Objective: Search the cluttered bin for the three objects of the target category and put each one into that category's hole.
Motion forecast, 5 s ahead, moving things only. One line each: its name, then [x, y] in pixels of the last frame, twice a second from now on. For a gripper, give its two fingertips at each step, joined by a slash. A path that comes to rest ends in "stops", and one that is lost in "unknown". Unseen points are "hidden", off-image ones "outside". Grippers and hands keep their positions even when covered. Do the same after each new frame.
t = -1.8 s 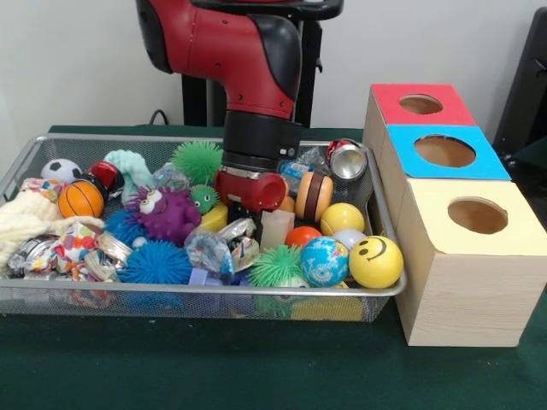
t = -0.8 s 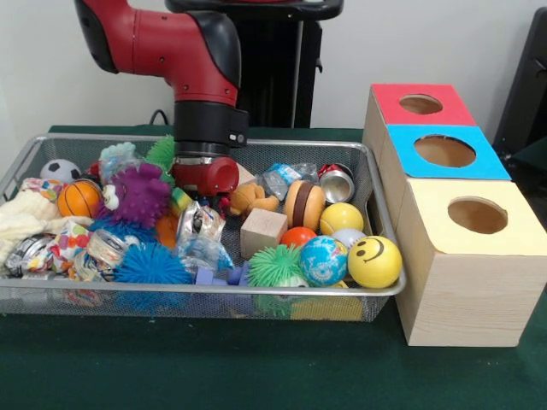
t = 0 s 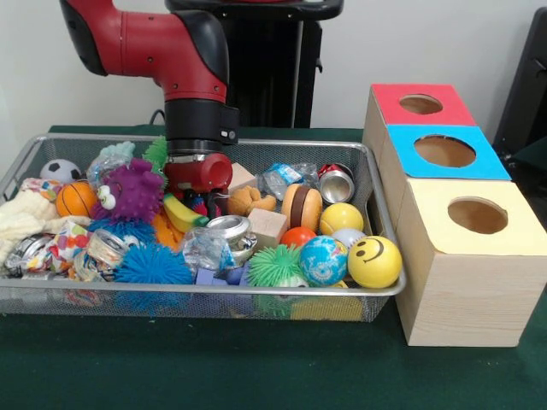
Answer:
purple spiky monster toy: [130, 193] [130, 193] [134, 195] [145, 202] [150, 205] stops
multicoloured spiky caterpillar toy: [188, 196] [188, 196] [195, 194] [204, 186] [213, 184] [221, 184] [221, 184] [220, 191] stops
gripper: [205, 242]/[186, 241] [205, 242]/[186, 241] [206, 234]/[189, 229] [214, 205]/[199, 195] [232, 201]/[216, 191] [232, 201]/[216, 191] [227, 189]/[213, 178] [224, 173]/[210, 160] [247, 177]/[232, 164] [277, 186]/[261, 173] [277, 189]/[261, 176]

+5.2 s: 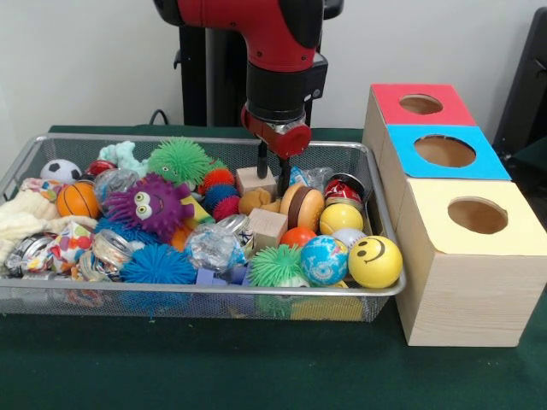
gripper: [277, 189]/[261, 176] [270, 190]/[255, 177] [264, 190]/[249, 176] [255, 192]/[241, 177] [251, 200]/[237, 185] [256, 214]/[242, 198] [268, 219]/[252, 203] [265, 220]/[250, 205] [239, 206]/[227, 191] [229, 188]/[217, 174] [260, 188]/[245, 174]

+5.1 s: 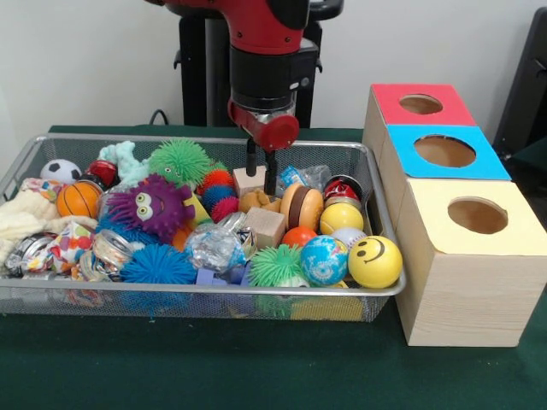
gripper: [264, 188]/[249, 174] [264, 189]/[249, 176] [250, 193]/[235, 179] [255, 197]/[239, 183] [261, 200]/[245, 186] [261, 200]/[245, 186] [260, 199]/[243, 185] [254, 196]/[238, 179] [260, 199]/[241, 181] [284, 219]/[262, 201] [290, 227]/[269, 210]

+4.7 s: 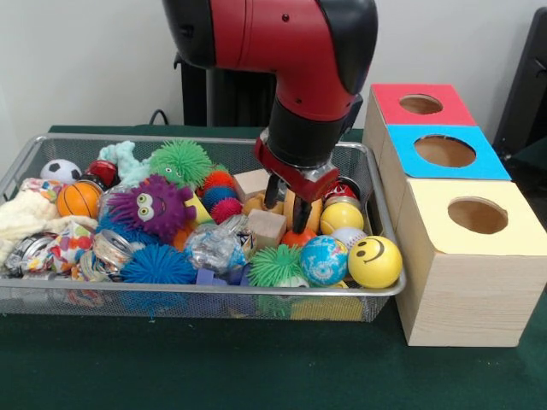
small tan teddy bear: [262, 207] [264, 207] [262, 207] [263, 207] [263, 208] [263, 208] [263, 207] [263, 207] [263, 207] [269, 214] [271, 220]
gripper: [289, 225]/[268, 207] [280, 226]/[259, 209] [259, 207]/[239, 190] [261, 201]/[240, 184] [280, 211]/[258, 196] [277, 214]/[255, 200] [273, 214]/[251, 202] [273, 215]/[250, 204] [273, 216]/[250, 205] [292, 227]/[267, 218] [287, 244]/[261, 237]

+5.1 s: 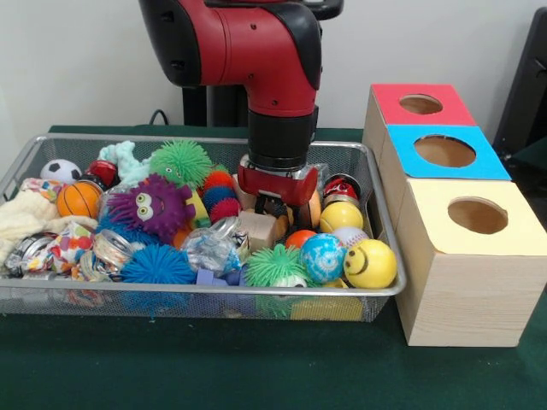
small tan teddy bear: [272, 221] [269, 222] [268, 222] [267, 222] [255, 214] [242, 201] [239, 193] [256, 187] [293, 168] [327, 149] [337, 137]
wooden cube: [255, 233] [251, 233] [248, 232] [247, 232] [237, 230] stops
gripper: [286, 244]/[261, 237] [286, 244]/[261, 237] [263, 238]/[263, 238] [263, 238]/[262, 238] [254, 229]/[254, 229] [233, 203]/[233, 203] [230, 194]/[230, 194] [241, 191]/[241, 190] [288, 171]/[288, 171] [328, 152]/[328, 152] [333, 136]/[333, 136]

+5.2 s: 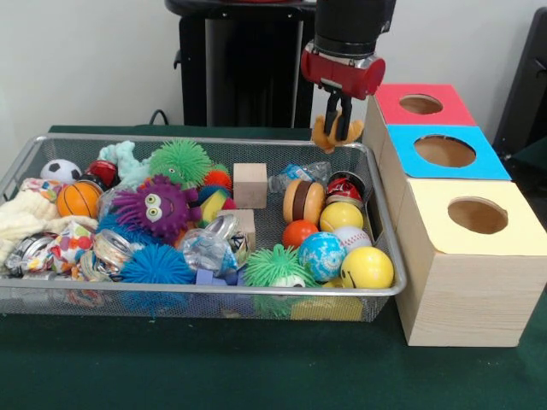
small tan teddy bear: [336, 133] [338, 121] [351, 111] [361, 101] [365, 91] [385, 80] [401, 79] [403, 85] [406, 88] [420, 90] [440, 98]
gripper: [330, 134]/[330, 134] [332, 122]/[331, 122] [348, 110]/[348, 110] [355, 101]/[355, 101] [359, 91]/[359, 91] [384, 78]/[384, 78] [397, 80]/[397, 80] [398, 89]/[398, 89] [400, 93]/[400, 93] [412, 92]/[412, 92] [438, 102]/[438, 102]

